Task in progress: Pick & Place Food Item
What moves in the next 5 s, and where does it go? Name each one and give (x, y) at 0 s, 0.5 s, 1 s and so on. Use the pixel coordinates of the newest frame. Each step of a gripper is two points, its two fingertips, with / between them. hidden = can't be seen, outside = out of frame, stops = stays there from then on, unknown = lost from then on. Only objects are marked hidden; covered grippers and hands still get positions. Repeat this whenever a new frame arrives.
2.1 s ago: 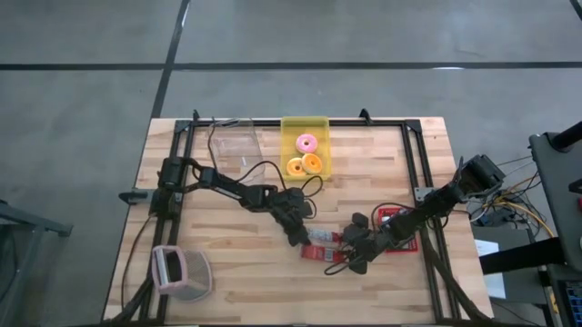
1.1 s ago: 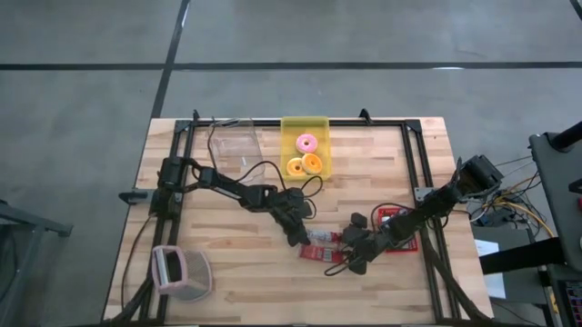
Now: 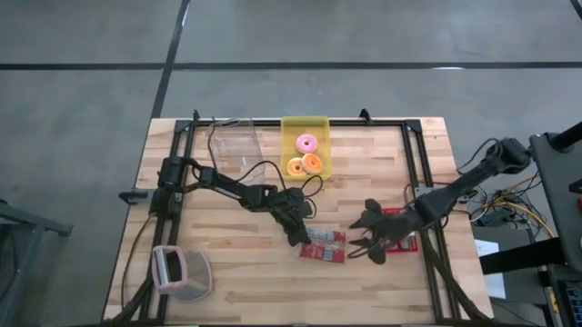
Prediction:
red snack packet: (323, 245) (323, 245) (313, 217) (304, 189) (276, 153) (240, 128) (235, 136) (235, 139) (237, 140) stops
robot's left gripper: (310, 244)/(310, 244) (310, 244)/(310, 244) (312, 240)/(312, 240) (308, 215)/(308, 215) (268, 155)/(268, 155) (226, 142)/(227, 142) (228, 152)/(228, 152) (232, 153)/(232, 153) (233, 158)/(235, 158) stops
robot's right gripper: (349, 243)/(349, 229) (363, 241)/(360, 226) stops

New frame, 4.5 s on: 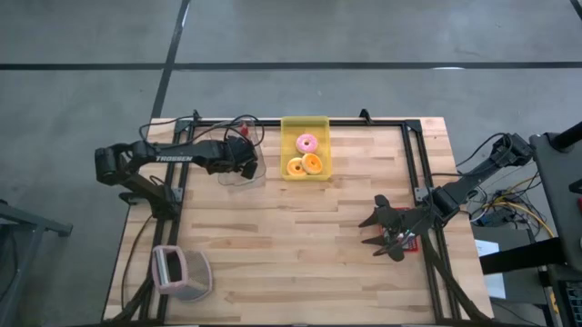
red snack packet: (239, 141) (239, 141) (239, 142) (241, 142) (244, 145) (244, 146) (244, 148) (244, 153) (243, 159) stops
robot's left gripper: (234, 159)/(236, 160) (234, 160)/(237, 161) (233, 160)/(237, 162) (228, 159)/(233, 161) (233, 162)/(239, 165) (231, 161)/(242, 166) (229, 161)/(242, 167) (234, 159)/(247, 165) (238, 155)/(251, 162) (238, 153)/(251, 160) (253, 139)/(262, 151)

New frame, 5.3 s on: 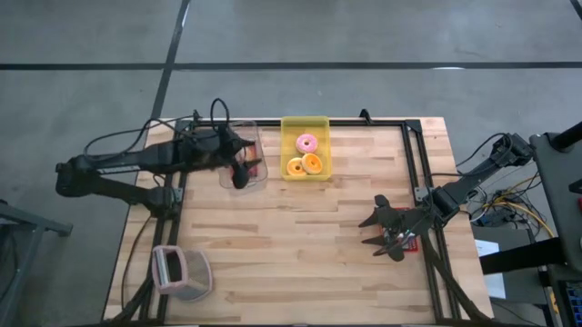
robot's left gripper: (255, 142)/(262, 157) (268, 156)/(267, 175) (246, 156)/(247, 174) (226, 158)/(230, 175) (224, 162)/(227, 180) (221, 157)/(227, 173) (225, 161)/(230, 177) stops

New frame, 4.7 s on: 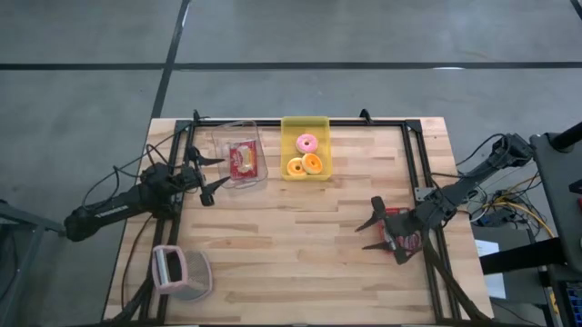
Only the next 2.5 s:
robot's right gripper: (361, 247)/(355, 230) (375, 232)/(369, 217) (383, 223)/(377, 208) (378, 226)/(373, 211) (377, 227)/(372, 212) unknown

